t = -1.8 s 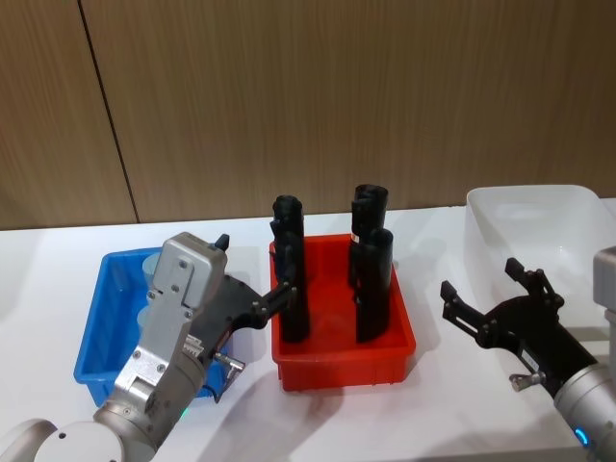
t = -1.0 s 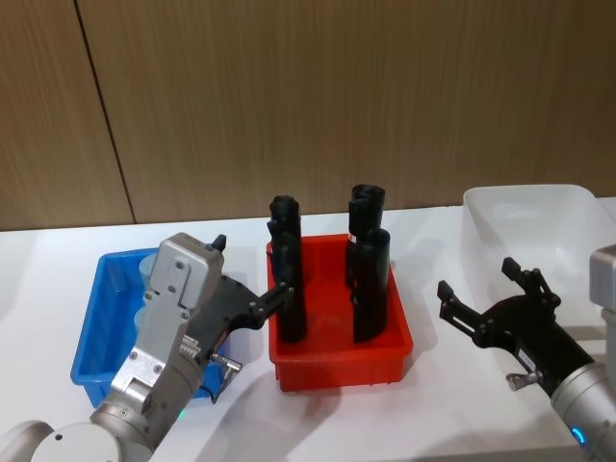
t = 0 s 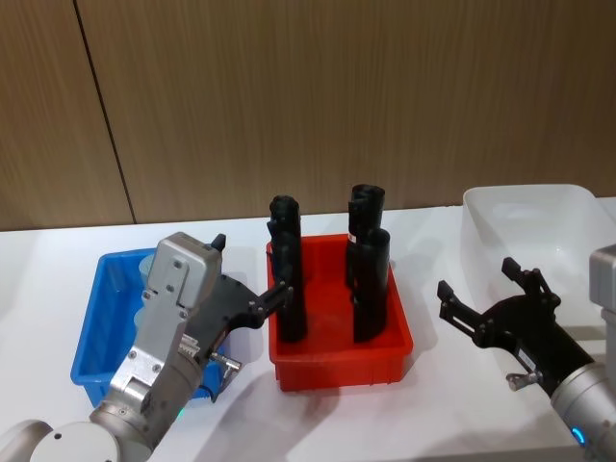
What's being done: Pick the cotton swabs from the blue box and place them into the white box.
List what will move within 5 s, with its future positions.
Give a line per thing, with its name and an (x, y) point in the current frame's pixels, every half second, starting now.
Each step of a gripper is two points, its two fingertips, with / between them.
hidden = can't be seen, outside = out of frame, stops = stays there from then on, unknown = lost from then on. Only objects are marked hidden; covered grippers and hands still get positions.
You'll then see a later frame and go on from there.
cotton swab jar with blue lid: (157, 334) hidden hidden (157, 334) (157, 334) (157, 334) (157, 334) (157, 334) (157, 334) (168, 316) (195, 270)
robot's left gripper: (221, 245)/(284, 273) (210, 246)/(271, 271) (179, 251)/(239, 268) (148, 271)/(206, 277) (127, 291)/(184, 292) (125, 304)/(180, 305) (122, 313)/(177, 314) (125, 319)/(178, 320) (135, 325)/(172, 325) (133, 317)/(169, 319) (151, 256)/(188, 265)

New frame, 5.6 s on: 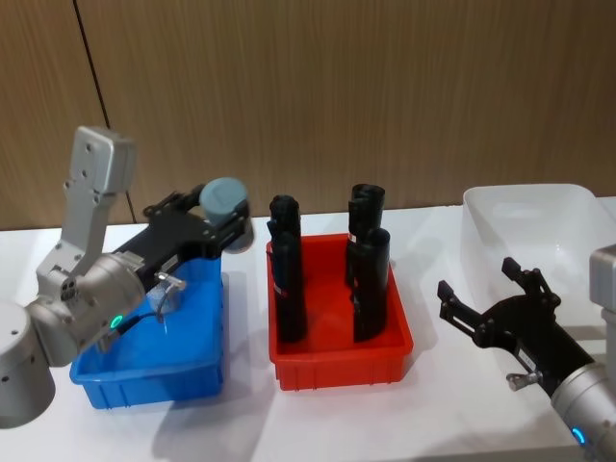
cotton swab jar with blue lid: (228, 215) (283, 196) (327, 187) (337, 182) (347, 178) (352, 175) stops
robot's left gripper: (207, 195)/(244, 210) (259, 176)/(293, 193) (298, 166)/(329, 180) (319, 156)/(349, 170) (325, 153)/(355, 166) stops
robot's right gripper: (442, 284)/(504, 262) (442, 284)/(504, 262) (442, 284)/(504, 262) (442, 284)/(504, 262) (440, 285)/(502, 260) (415, 282)/(474, 246) (385, 264)/(440, 222) (358, 243)/(411, 200) (343, 227)/(395, 184) (334, 216)/(384, 173) (334, 206)/(373, 173)

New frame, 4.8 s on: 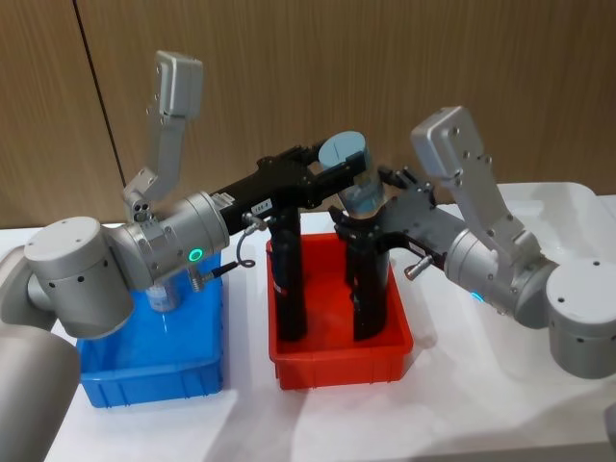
cotton swab jar with blue lid: (352, 175) (351, 175) (350, 175) (370, 179) (397, 184) (460, 191) (522, 198) (555, 272) (574, 317) stops
robot's left gripper: (328, 152)/(358, 165) (328, 152)/(358, 165) (321, 150)/(364, 168) (320, 150)/(365, 169) (320, 150)/(365, 169) (320, 150)/(365, 169) (320, 150)/(365, 169) (320, 150)/(365, 169) (320, 150)/(365, 169) (318, 153)/(363, 173) (292, 185)/(342, 208)
robot's right gripper: (332, 211)/(378, 171) (336, 203)/(368, 176) (335, 203)/(366, 176) (338, 203)/(370, 176) (377, 212)/(409, 189) (446, 211)/(480, 193) (502, 220)/(538, 206) (515, 234)/(570, 214) (521, 235)/(577, 215) (520, 236)/(576, 217) (495, 250)/(552, 229)

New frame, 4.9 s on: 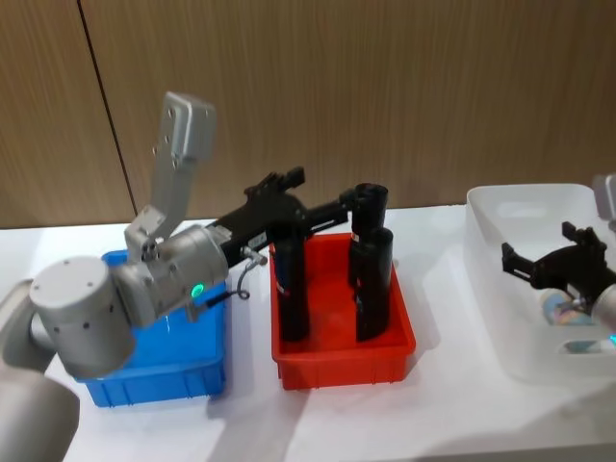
robot's left gripper: (298, 178)/(347, 201) (268, 209)/(322, 235) (240, 232)/(299, 260) (223, 245)/(285, 274) stops
robot's right gripper: (501, 246)/(558, 226) (473, 263)/(532, 241) (448, 280)/(509, 258) (442, 284)/(504, 262) (439, 284)/(499, 261) (423, 283)/(477, 259) (406, 268)/(454, 246) (386, 261)/(430, 239) (372, 257)/(412, 236) (363, 255)/(402, 233) (357, 254)/(395, 233)

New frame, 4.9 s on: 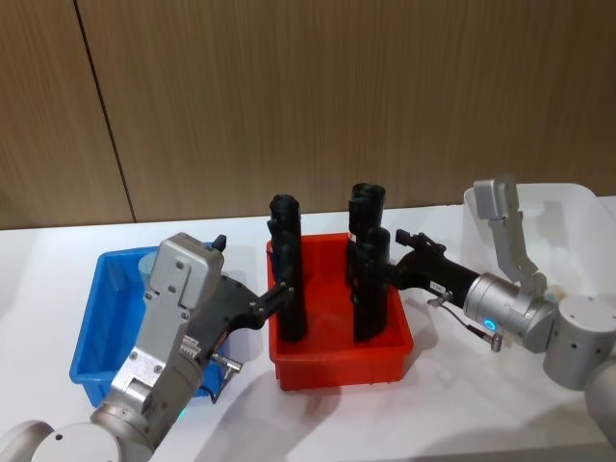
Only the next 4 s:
cotton swab jar with blue lid: (567, 319) (567, 319) (567, 319) (567, 319) (567, 319) (568, 319) (574, 319) (580, 320) (583, 320)
black garbage bag roll: (371, 285) (372, 273) (373, 262) (383, 243) (432, 200) (476, 172) (495, 206) (515, 239) (526, 259)
robot's right gripper: (359, 254)/(397, 233) (356, 251)/(383, 235) (356, 242)/(374, 231) (366, 208)/(382, 198) (412, 155)/(429, 146) (476, 126)/(496, 118) (532, 130)/(564, 121) (546, 138)/(606, 126) (554, 141)/(613, 129)

